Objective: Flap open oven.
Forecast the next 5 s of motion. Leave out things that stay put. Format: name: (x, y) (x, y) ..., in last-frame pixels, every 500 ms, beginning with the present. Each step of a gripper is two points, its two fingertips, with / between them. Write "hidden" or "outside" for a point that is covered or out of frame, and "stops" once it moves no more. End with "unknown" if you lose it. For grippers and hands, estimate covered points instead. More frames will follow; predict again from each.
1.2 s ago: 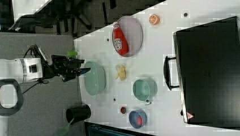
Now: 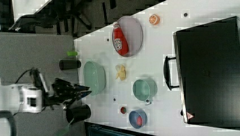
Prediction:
oven door with black handle: (177, 74) (177, 74) (177, 74) (177, 74) (177, 74) (175, 74) (172, 73) (170, 72) stops
black robot gripper: (91, 92)/(90, 88) (116, 91)/(115, 88) (141, 90)/(141, 88) (158, 86)/(159, 84) (171, 81)/(172, 79) (171, 78)/(172, 76) (166, 75)/(166, 73) (161, 73)/(161, 71) (161, 73)/(161, 72) (152, 70)/(153, 69) (128, 62)/(128, 60)

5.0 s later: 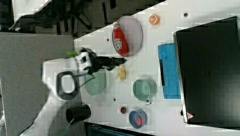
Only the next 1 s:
black robot gripper: (126, 62)/(126, 60) (114, 72)/(114, 69) (103, 82)/(101, 79)

